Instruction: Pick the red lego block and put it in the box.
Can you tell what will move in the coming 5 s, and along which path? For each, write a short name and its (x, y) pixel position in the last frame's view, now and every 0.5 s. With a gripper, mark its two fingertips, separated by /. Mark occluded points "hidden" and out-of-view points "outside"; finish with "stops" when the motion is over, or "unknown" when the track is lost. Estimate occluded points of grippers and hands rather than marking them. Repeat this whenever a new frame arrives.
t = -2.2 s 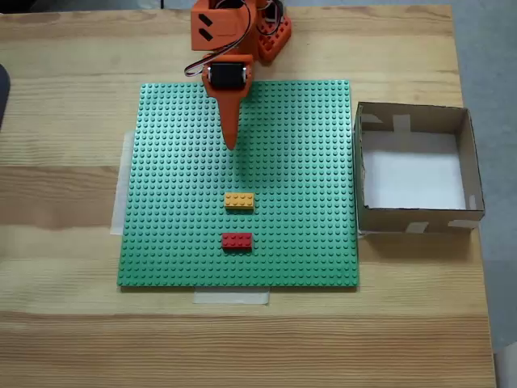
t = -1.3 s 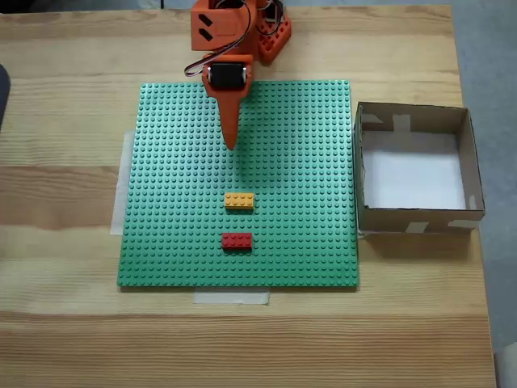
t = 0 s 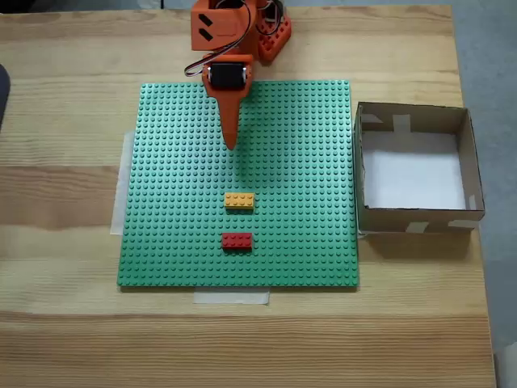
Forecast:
gripper: (231, 153)/(231, 153) (231, 153)/(231, 153) (231, 153)/(231, 153) (231, 153)/(231, 153) (231, 153)/(231, 153) (232, 153)/(232, 153) (231, 149)/(231, 149) (231, 136)/(231, 136) (220, 131)/(220, 132) (217, 147)/(216, 148) (215, 172)/(211, 180)

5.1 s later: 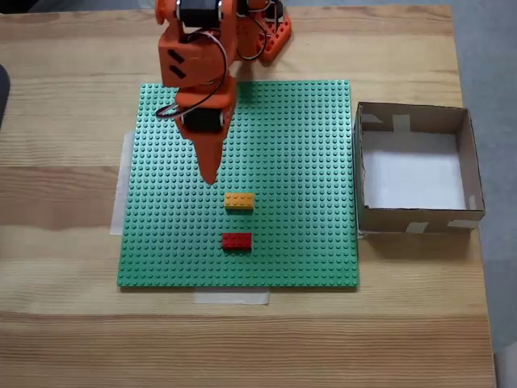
gripper: (215, 176)/(211, 185) (216, 186)/(212, 198) (219, 196)/(216, 210) (224, 207)/(222, 222) (227, 216)/(225, 233) (228, 226)/(226, 244) (228, 230)/(226, 249) (229, 232)/(227, 252) (226, 236)/(224, 256) (226, 239)/(224, 258) (225, 239)/(224, 253)

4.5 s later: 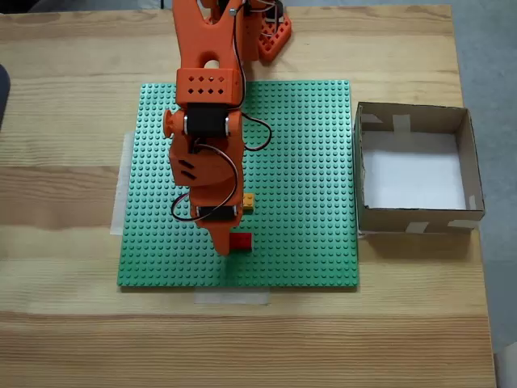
red lego block: (237, 241) (237, 239) (237, 238) (236, 238) (233, 222) (233, 208) (248, 174) (279, 149) (331, 129) (383, 101) (407, 88)
gripper: (226, 239)/(224, 258) (225, 239)/(224, 253) (223, 239)/(222, 249) (222, 237)/(221, 246) (219, 225)/(218, 233) (219, 210)/(217, 218) (224, 175)/(223, 181) (260, 149)/(261, 155) (316, 139)/(320, 144) (363, 112)/(370, 116) (397, 99)/(405, 102)

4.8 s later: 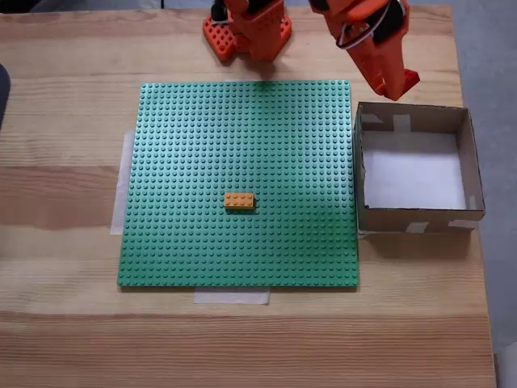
red lego block: (405, 83) (409, 93) (411, 106) (403, 129) (403, 136) (410, 136) (410, 144) (410, 154) (406, 166) (400, 178) (397, 177)
gripper: (388, 97)/(395, 100) (399, 100)/(407, 104) (394, 117)/(402, 122) (387, 139)/(394, 144) (387, 148)/(394, 154) (393, 147)/(400, 153) (397, 159)/(404, 165) (398, 168)/(406, 174) (396, 166)/(406, 176) (389, 168)/(404, 183) (357, 159)/(370, 172)

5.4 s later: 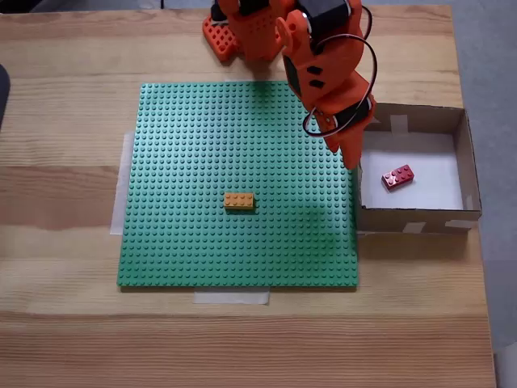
gripper: (340, 157)/(351, 169) (340, 157)/(350, 168) (276, 150)/(279, 156) (211, 121)/(210, 121) (220, 120)/(220, 120) (227, 150)/(227, 150) stops

